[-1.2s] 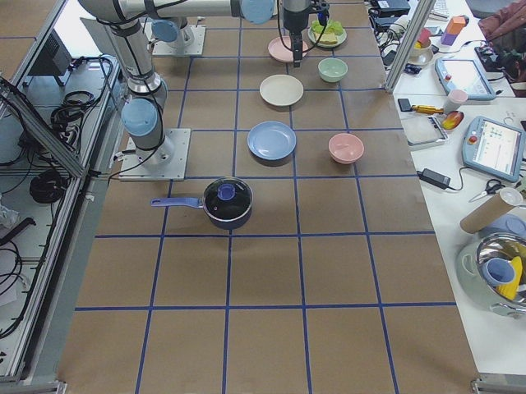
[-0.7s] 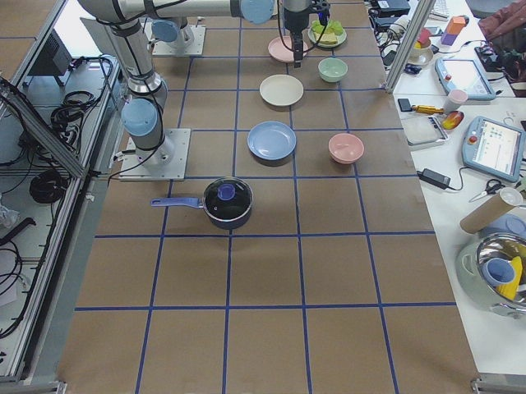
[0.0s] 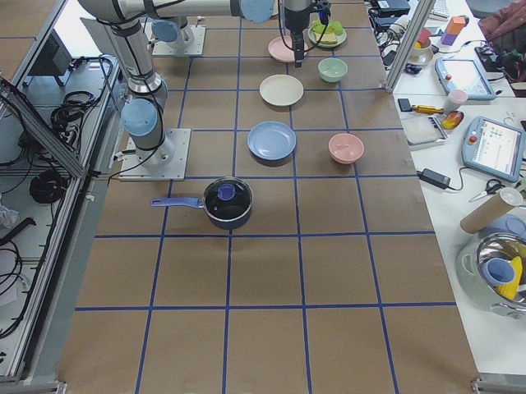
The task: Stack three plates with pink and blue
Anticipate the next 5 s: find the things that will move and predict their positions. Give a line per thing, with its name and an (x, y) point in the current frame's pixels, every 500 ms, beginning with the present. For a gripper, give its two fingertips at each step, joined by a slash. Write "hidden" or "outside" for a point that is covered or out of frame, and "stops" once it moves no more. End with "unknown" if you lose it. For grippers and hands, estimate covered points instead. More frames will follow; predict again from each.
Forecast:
pink plate: (288, 49) (288, 49) (288, 49) (288, 49) (288, 50) (290, 53) (292, 56) (292, 61) (287, 73) (282, 85) (282, 87)
blue plate: (271, 140) (271, 140) (271, 140) (271, 140) (271, 140) (271, 140) (271, 140) (271, 140) (272, 140) (273, 140) (283, 136)
left gripper: (298, 67)/(298, 64) (298, 70)/(298, 66) (291, 98)/(291, 94) (283, 128)/(283, 124) (277, 154)/(277, 149) (276, 159)/(276, 154) (275, 163)/(275, 158) (274, 166)/(274, 161) (274, 164)/(274, 160) (275, 162)/(275, 159) (285, 156)/(285, 154)
right gripper: outside outside outside outside (288, 61)/(288, 58) (290, 65)/(290, 62) (292, 68)/(292, 65) (293, 73)/(293, 70) (289, 84)/(289, 81) (284, 96)/(284, 93) (288, 83)/(288, 79)

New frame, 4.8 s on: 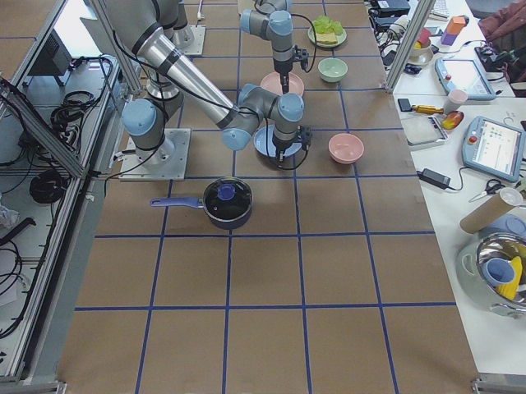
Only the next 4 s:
blue plate: (278, 140) (289, 130) (289, 114) (288, 97) (287, 84) (284, 88) stops
left gripper: (279, 161)/(279, 158) (292, 150)/(292, 148) (288, 132)/(288, 129) (284, 113)/(284, 110) (280, 98)/(280, 95) (280, 101)/(280, 98) (290, 88)/(290, 85) (300, 76)/(300, 72) (306, 68)/(306, 64)
right gripper: (285, 94)/(285, 89) (292, 69)/(292, 65) outside outside outside outside outside outside outside

